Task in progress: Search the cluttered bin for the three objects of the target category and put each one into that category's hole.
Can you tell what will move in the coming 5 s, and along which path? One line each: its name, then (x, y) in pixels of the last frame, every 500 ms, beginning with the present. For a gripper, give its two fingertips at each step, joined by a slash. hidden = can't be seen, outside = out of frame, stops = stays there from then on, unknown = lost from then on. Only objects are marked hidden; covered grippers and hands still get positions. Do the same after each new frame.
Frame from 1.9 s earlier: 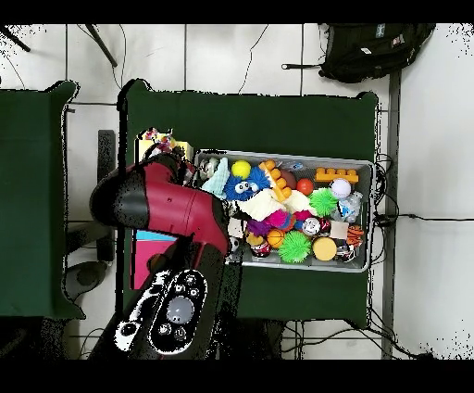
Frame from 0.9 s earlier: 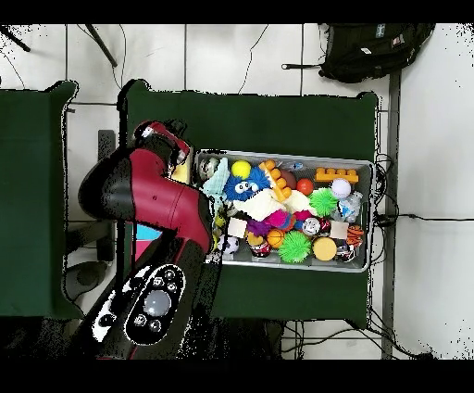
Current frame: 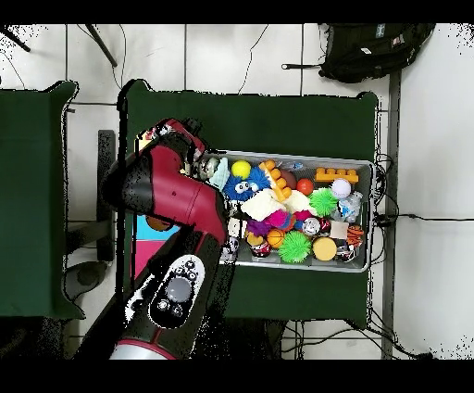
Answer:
gripper: (197, 121)/(197, 121) (194, 119)/(194, 119) (176, 120)/(176, 120) (164, 124)/(164, 124) (160, 121)/(160, 121) (160, 130)/(160, 130) (164, 126)/(164, 126) (171, 131)/(171, 131) (174, 135)/(174, 135) (171, 134)/(171, 134) (177, 130)/(177, 130)

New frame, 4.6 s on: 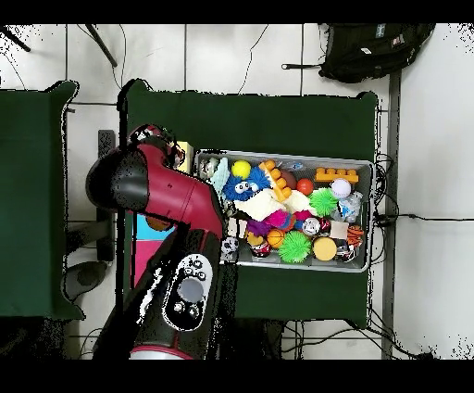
multicolored dotted cloth: (152, 145) (150, 145) (150, 145) (150, 144) (147, 145) (144, 147) (141, 153) (144, 155) (148, 156) (150, 156) (152, 148)
gripper: (171, 133)/(171, 133) (178, 131)/(178, 131) (177, 134)/(177, 134) (173, 143)/(173, 143) (169, 145)/(169, 145) (165, 146)/(165, 146) (161, 156)/(161, 156) (161, 170)/(161, 170) (165, 178)/(165, 178) (164, 180)/(164, 180) (169, 186)/(169, 186)

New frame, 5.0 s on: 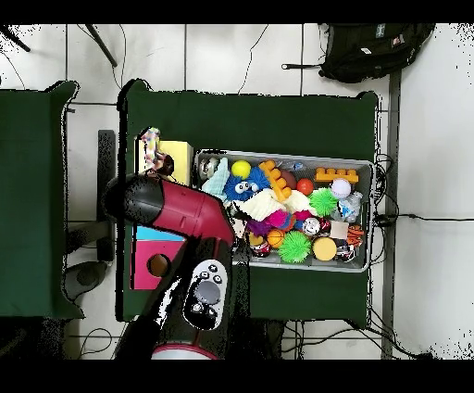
multicolored dotted cloth: (152, 148) (149, 144) (149, 144) (149, 144) (149, 144) (149, 144) (149, 144) (147, 143) (147, 137) (151, 119) (151, 119)
gripper: (169, 185)/(169, 185) (178, 197)/(178, 197) (182, 196)/(182, 196) (184, 174)/(193, 182) (188, 151)/(201, 162) (180, 152)/(191, 163) (178, 153)/(190, 164) (177, 156)/(188, 167) (163, 155)/(175, 165) (154, 153)/(166, 163) (149, 159)/(162, 169)

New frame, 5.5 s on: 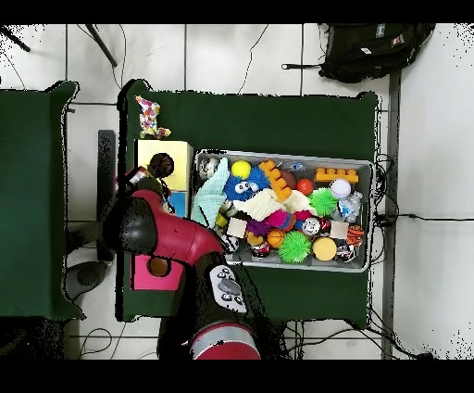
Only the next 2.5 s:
gripper: (154, 170)/(154, 170) (160, 170)/(160, 170) (160, 165)/(167, 170) (158, 158)/(170, 168) (163, 153)/(175, 163) (164, 144)/(177, 154)

